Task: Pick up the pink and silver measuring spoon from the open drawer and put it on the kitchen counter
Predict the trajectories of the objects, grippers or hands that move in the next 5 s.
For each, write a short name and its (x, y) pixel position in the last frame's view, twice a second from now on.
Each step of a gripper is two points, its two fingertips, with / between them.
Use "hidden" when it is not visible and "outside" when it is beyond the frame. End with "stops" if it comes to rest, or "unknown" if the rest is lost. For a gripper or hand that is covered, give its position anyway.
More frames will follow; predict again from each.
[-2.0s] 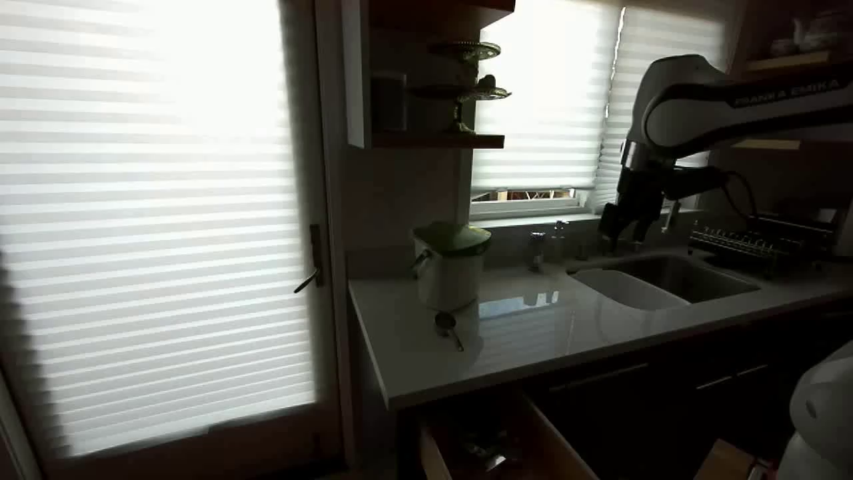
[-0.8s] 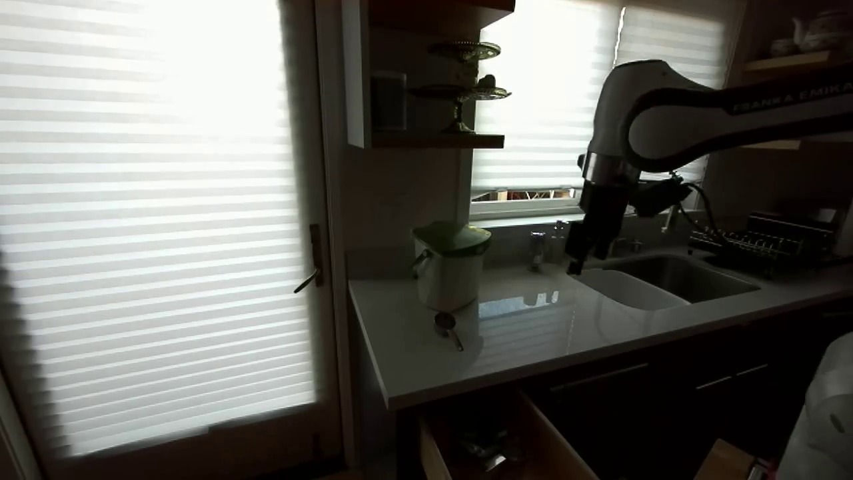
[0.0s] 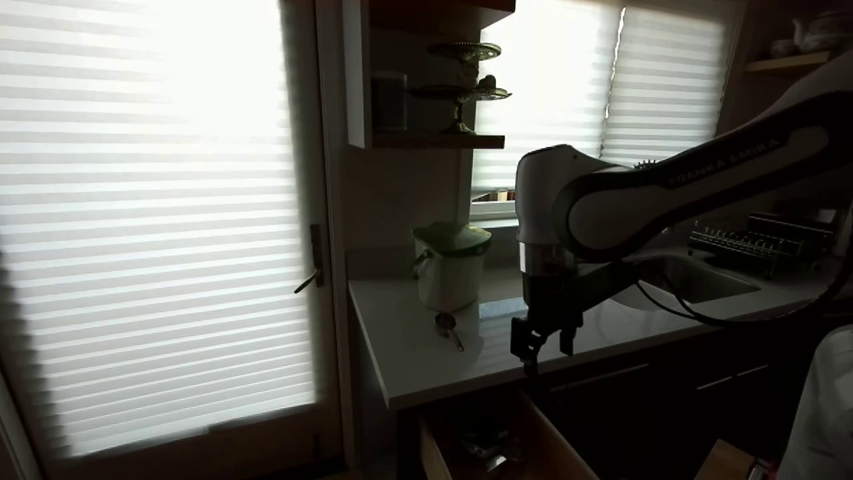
gripper: (565, 352)/(533, 374) (563, 353)/(530, 374) (562, 356)/(529, 377) (560, 379)/(521, 402) (527, 401)/(485, 419) (515, 408)/(476, 427) (508, 405)/(470, 424) (480, 407)/(448, 425) (479, 416)/(449, 433) (482, 417)/(455, 437) (482, 422)/(457, 445)

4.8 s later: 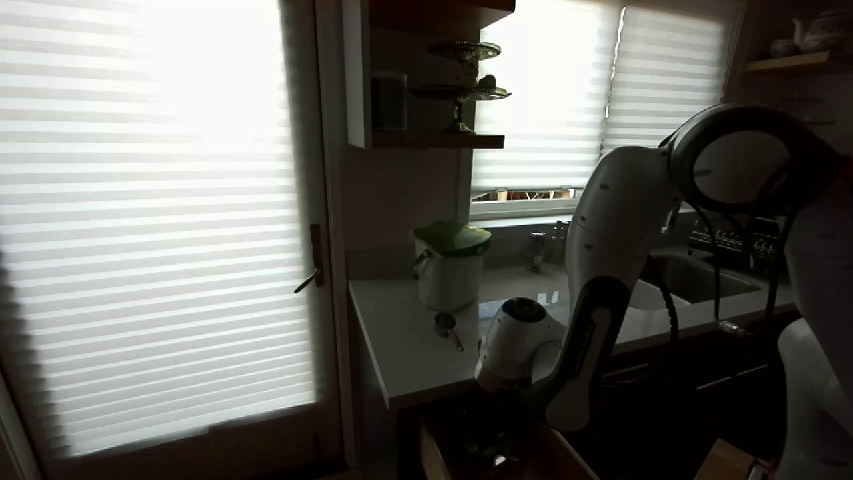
gripper: (484, 419)/(459, 440) (479, 425)/(455, 450) (476, 429)/(458, 448) (472, 433)/(458, 448) (469, 439)/(459, 450) (467, 438)/(460, 446) (466, 437)/(461, 443) (467, 433)/(462, 438) (475, 428)/(469, 433) (477, 430)/(473, 436) (476, 423)/(472, 429)

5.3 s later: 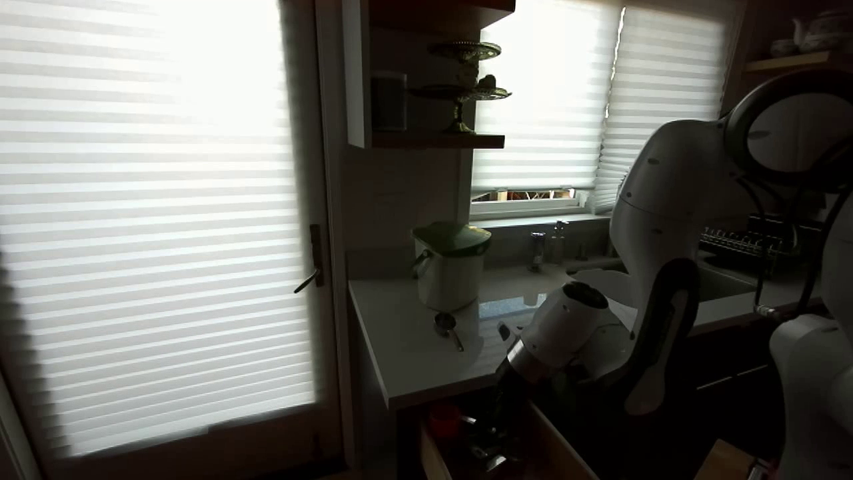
pink and silver measuring spoon: (453, 423) (445, 409) (437, 395) (437, 352) (432, 307) (422, 312) (419, 323) (418, 330) stops
gripper: (479, 422)/(476, 429) (473, 419)/(472, 426) (466, 401)/(462, 406) (461, 357)/(454, 358) (448, 316)/(440, 317) (432, 320)/(424, 321) (431, 331)/(423, 333) (430, 339)/(422, 341) (428, 342)/(421, 344) (437, 339)/(414, 345) (451, 339)/(419, 348)

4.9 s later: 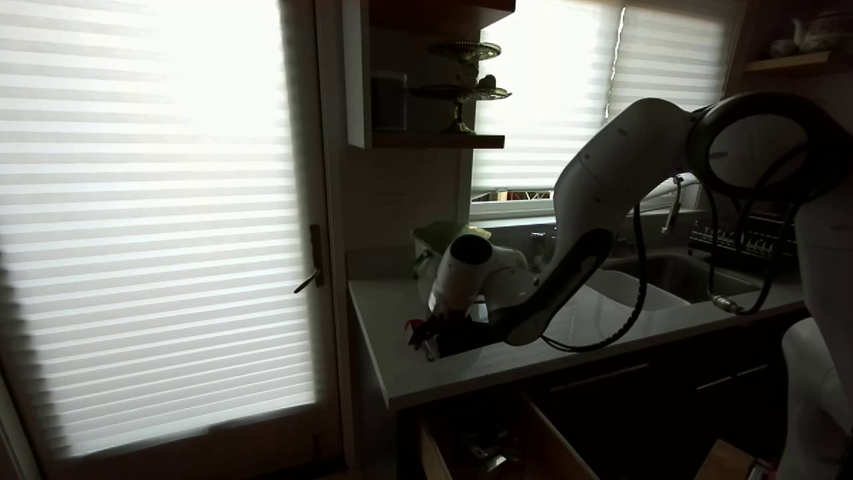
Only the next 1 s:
gripper: (448, 338)/(416, 346) (487, 338)/(454, 349) (518, 318)/(483, 328)

